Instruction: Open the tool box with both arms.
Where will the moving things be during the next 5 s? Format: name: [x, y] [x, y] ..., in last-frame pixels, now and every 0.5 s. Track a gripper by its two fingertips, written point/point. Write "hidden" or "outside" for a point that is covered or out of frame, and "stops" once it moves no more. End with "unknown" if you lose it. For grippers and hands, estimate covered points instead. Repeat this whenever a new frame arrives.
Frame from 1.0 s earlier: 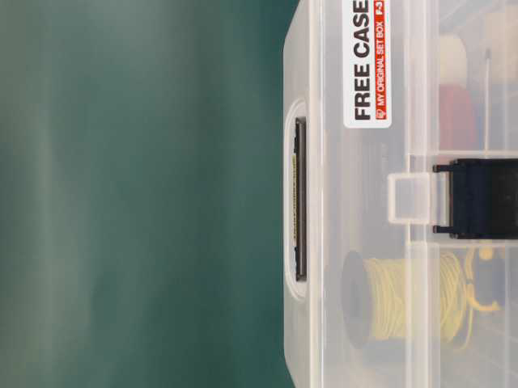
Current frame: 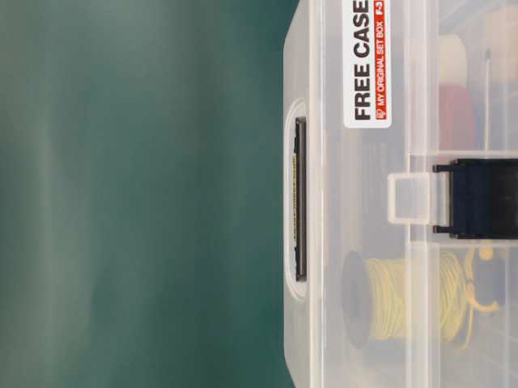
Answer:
translucent plastic toolbox lid: [355, 194] [355, 194] [355, 194] [353, 194] [321, 194] [294, 194] [276, 194] [257, 195] [251, 197] [253, 201] [257, 201]
left gripper: outside outside outside outside outside outside outside [194, 2]/[199, 2] [189, 11]/[197, 9] [195, 26]/[204, 24] [209, 35]/[216, 33]

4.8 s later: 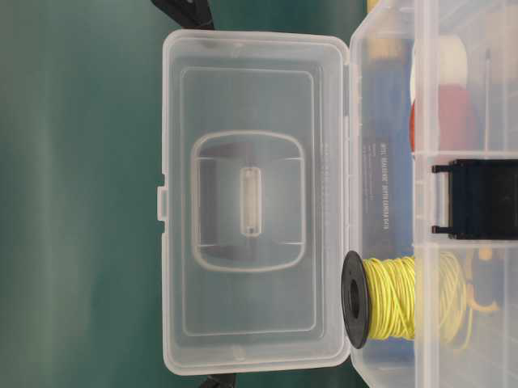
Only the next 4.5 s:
translucent plastic toolbox lid: [254, 202] [261, 200] [284, 201] stops
left gripper: [202, 34]/[211, 32] [217, 36]/[223, 34] [218, 6]/[223, 4] outside outside outside outside outside outside outside

